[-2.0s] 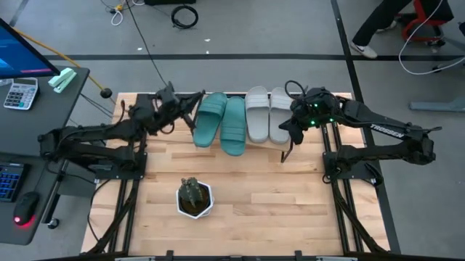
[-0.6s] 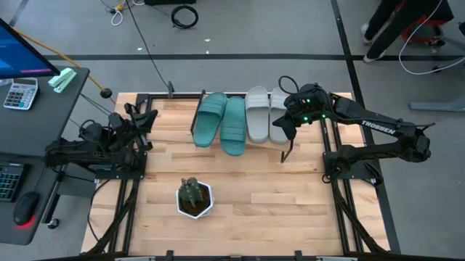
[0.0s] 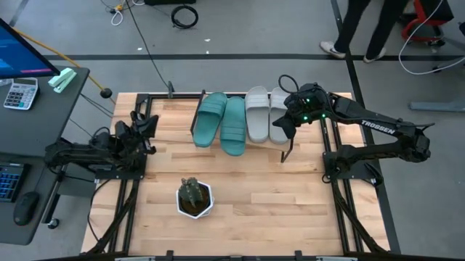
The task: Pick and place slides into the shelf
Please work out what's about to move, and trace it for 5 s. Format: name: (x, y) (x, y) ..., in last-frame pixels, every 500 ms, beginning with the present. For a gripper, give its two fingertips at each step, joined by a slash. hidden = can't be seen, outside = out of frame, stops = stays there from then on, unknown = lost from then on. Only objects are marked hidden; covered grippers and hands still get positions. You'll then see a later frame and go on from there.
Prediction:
robot's left gripper: (159, 117)/(159, 117) (163, 119)/(163, 119) (174, 134)/(174, 134) (181, 148)/(181, 148) (184, 150)/(184, 150) stops
robot's right gripper: (272, 124)/(272, 124) (272, 124)/(272, 124) (272, 124)/(272, 124) (272, 125)/(272, 125) (272, 125)/(272, 125) (282, 123)/(282, 123) (304, 124)/(304, 124) (305, 119)/(305, 119) (298, 122)/(298, 122) (295, 141)/(295, 141) (292, 165)/(292, 165)

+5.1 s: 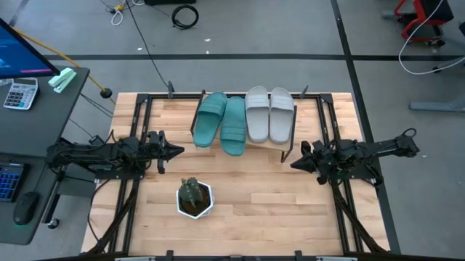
robot's right gripper: (291, 167)/(291, 167) (286, 168)/(286, 168) (284, 163)/(284, 163) (289, 157)/(289, 157) stops

